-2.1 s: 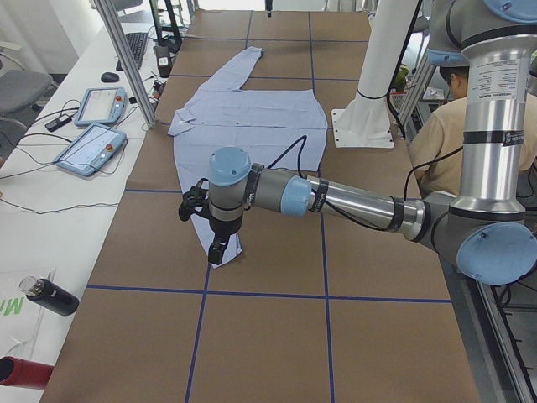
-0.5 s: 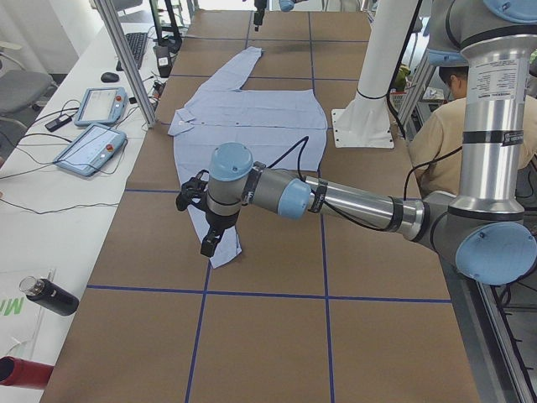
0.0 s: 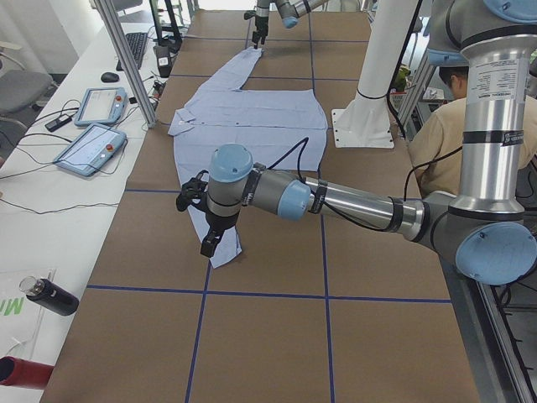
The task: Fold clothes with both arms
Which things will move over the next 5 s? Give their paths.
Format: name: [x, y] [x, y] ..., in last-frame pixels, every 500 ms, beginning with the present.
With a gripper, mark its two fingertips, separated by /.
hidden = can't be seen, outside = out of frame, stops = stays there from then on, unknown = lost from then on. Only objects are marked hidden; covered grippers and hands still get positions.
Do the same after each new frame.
robot's left gripper: [210, 253]/[224, 228] [210, 253]/[225, 227] [210, 252]/[225, 226] [210, 251]/[225, 226] [210, 249]/[225, 224] [210, 249]/[224, 223] [210, 249]/[224, 223] [210, 248]/[225, 222] [211, 247]/[226, 222] [212, 246]/[226, 221] [212, 241]/[227, 216]
robot's right gripper: [256, 50]/[263, 45] [258, 52]/[264, 49] [259, 52]/[264, 49] [260, 52]/[264, 50] [262, 51]/[262, 51] [260, 48]/[261, 48] [256, 44]/[256, 44] [238, 43]/[238, 43] [221, 50]/[221, 50] [213, 73]/[213, 73] [210, 93]/[210, 93]

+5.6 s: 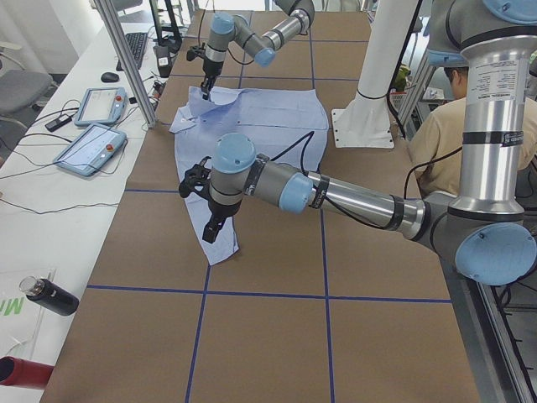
robot's left gripper: [212, 238]/[227, 213] [212, 238]/[227, 213] [212, 238]/[227, 213] [204, 245]/[217, 219] [205, 255]/[212, 229] [219, 255]/[219, 230] [222, 254]/[221, 229] [236, 262]/[230, 239] [238, 262]/[232, 239] [234, 259]/[228, 238] [233, 257]/[229, 242]
robot's right gripper: [206, 99]/[206, 99] [200, 100]/[204, 96] [196, 89]/[207, 84] [211, 75]/[221, 71] [227, 65]/[234, 60] [233, 62]/[239, 57] [236, 61]/[243, 56] stops

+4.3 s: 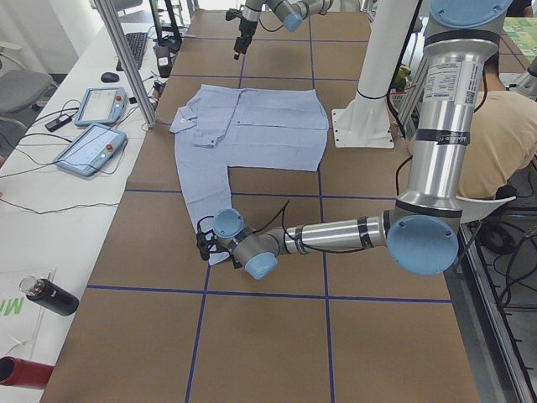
light blue shirt: [240, 143] [240, 143] [240, 143] [240, 143] [240, 143] [241, 139] [243, 135] [246, 130] [247, 128] stops
robot's left gripper: [236, 260]/[230, 238] [233, 258]/[228, 239] [233, 257]/[229, 243] [233, 254]/[231, 247] [233, 242]/[233, 241] [213, 188]/[213, 188] [197, 123]/[197, 123] [205, 88]/[205, 88] [228, 74]/[228, 74] [233, 74]/[233, 74] [232, 75]/[230, 65]
robot's right gripper: [237, 60]/[243, 55] [237, 61]/[244, 56] [237, 62]/[244, 56] [237, 62]/[244, 56] [238, 62]/[244, 56] [238, 62]/[244, 56] [235, 60]/[242, 54] [229, 47]/[237, 42] [233, 37]/[241, 31] stops

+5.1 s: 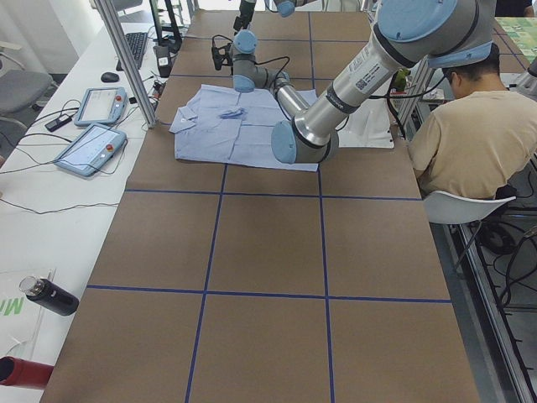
robot's left gripper: [232, 75]/[230, 62] [236, 76]/[233, 56] [230, 98]/[230, 77] [219, 116]/[222, 96] [219, 118]/[221, 97] [219, 117]/[221, 97] [219, 117]/[222, 96] [223, 122]/[225, 102] [252, 138]/[250, 117] [292, 160]/[286, 142] [308, 167]/[302, 152]
robot's right gripper: [237, 37]/[244, 32] [247, 56]/[256, 51] [270, 79]/[280, 75] [299, 90]/[309, 86] [307, 92]/[316, 88] [308, 93]/[317, 90] [309, 94]/[316, 91] [312, 93]/[312, 93] stops

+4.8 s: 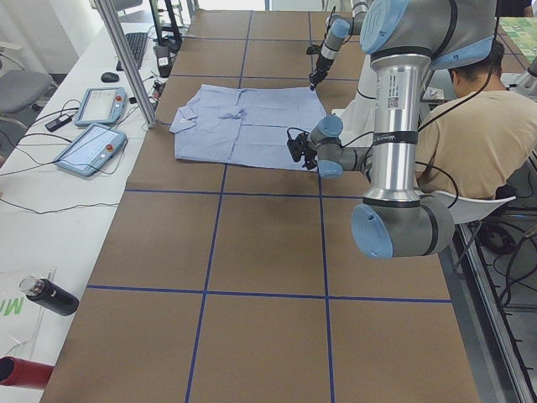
light blue shirt: [250, 127] [250, 127] [250, 127] [250, 127] [251, 126] [253, 124] [256, 123] [262, 122] [268, 120] [275, 119] [277, 119]
robot's left gripper: [304, 166]/[297, 150] [314, 171]/[307, 156] [317, 173]/[311, 159] [316, 171]/[312, 162] [314, 167]/[314, 166] [317, 157]/[317, 157] [323, 143]/[323, 143] [331, 133]/[331, 133] [341, 123]/[341, 123] [348, 119]/[348, 119] [351, 116]/[351, 115]
robot's right gripper: [312, 90]/[312, 90] [312, 91]/[312, 91] [312, 91]/[312, 91] [312, 91]/[312, 91] [312, 91]/[312, 91] [312, 89]/[312, 89] [312, 79]/[313, 79] [316, 70]/[316, 70] [321, 65]/[321, 65] [327, 60]/[327, 60] [332, 54]/[332, 54]

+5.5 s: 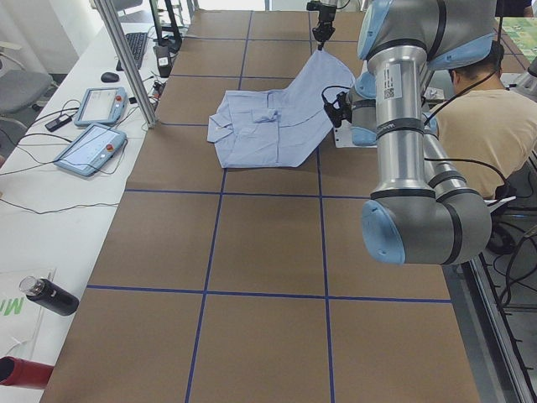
light blue shirt: [279, 119] [274, 121] [268, 123] [263, 124] [259, 124] [256, 124] [254, 125] [253, 126] stops
robot's left gripper: [343, 115]/[343, 115] [336, 121]/[336, 121] [321, 116]/[321, 116] [290, 119]/[290, 119] [270, 126]/[270, 126] [253, 132]/[253, 132] [240, 135]/[240, 135] [230, 145]/[230, 144] [218, 155]/[216, 152] [213, 162]/[208, 149] [214, 157]/[210, 144]
robot's right gripper: [320, 51]/[320, 51] [308, 55]/[308, 55] [294, 55]/[295, 55] [273, 62]/[273, 62] [261, 63]/[262, 63] [252, 63]/[252, 63] [242, 67]/[242, 67] [236, 77]/[237, 77] [225, 88]/[228, 88] [211, 81]/[225, 80] [218, 78]/[232, 78]

